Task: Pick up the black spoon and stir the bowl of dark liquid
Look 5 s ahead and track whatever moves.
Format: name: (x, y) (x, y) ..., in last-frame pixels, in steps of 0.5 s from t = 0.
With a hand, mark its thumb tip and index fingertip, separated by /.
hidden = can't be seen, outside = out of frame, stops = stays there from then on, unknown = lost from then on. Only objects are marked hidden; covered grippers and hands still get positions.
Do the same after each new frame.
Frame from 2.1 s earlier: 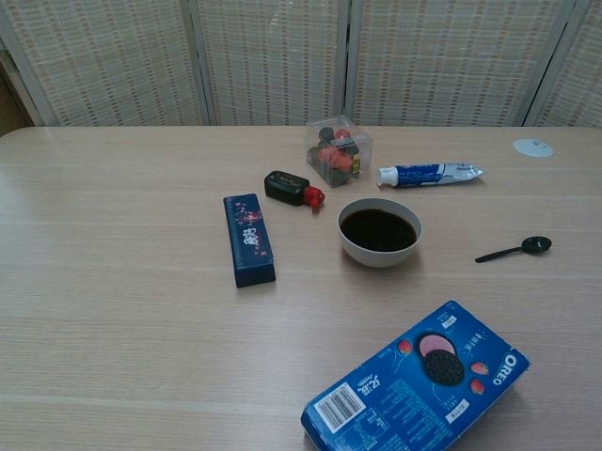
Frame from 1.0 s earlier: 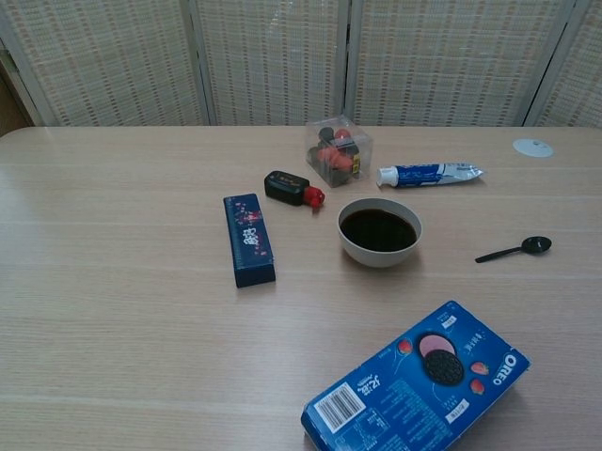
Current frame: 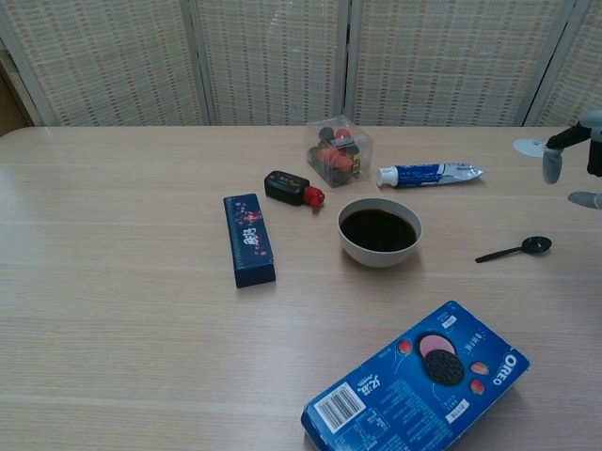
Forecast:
black plastic spoon: (515, 249) (515, 249) (515, 249) (515, 249) (515, 249) (515, 249) (510, 243) (480, 213) (411, 185) (362, 197) (351, 216)
right robot hand: (569, 197)/(550, 182) (518, 234)/(505, 222) (501, 255)/(491, 241) (489, 257)/(484, 247) (491, 259)/(485, 251) (488, 260)/(484, 254) (485, 253)/(482, 248) (455, 214)/(453, 208) (393, 168)/(392, 163) (346, 173)/(345, 168) (335, 194)/(333, 188)

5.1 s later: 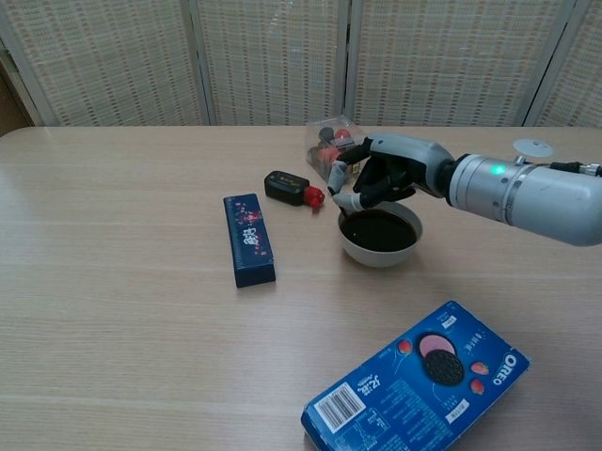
black plastic spoon: (350, 219) (379, 208) (353, 212) (353, 225) (360, 222) (361, 215) (356, 225) (368, 221) (355, 216) (360, 220) (375, 218)
right robot hand: (334, 198)/(332, 193) (363, 185)/(362, 179) (336, 190)/(335, 184) (337, 206)/(336, 201) (344, 203)/(343, 197) (344, 195)/(343, 189) (339, 207)/(338, 202) (351, 201)/(350, 196) (336, 195)/(335, 191) (342, 201)/(340, 196) (359, 198)/(357, 192)

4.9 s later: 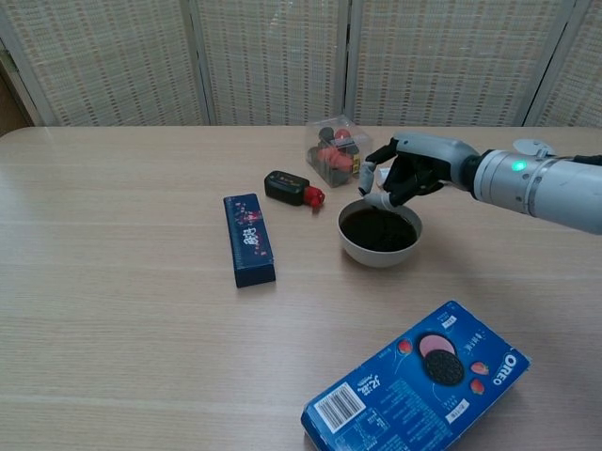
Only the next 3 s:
black plastic spoon: (380, 218) (355, 217) (364, 227) (373, 241) stops
right robot hand: (365, 198)/(363, 193) (337, 197)/(336, 191) (348, 209)/(346, 203) (356, 231)/(335, 192) (452, 181)/(432, 140) (600, 148)/(590, 107) outside

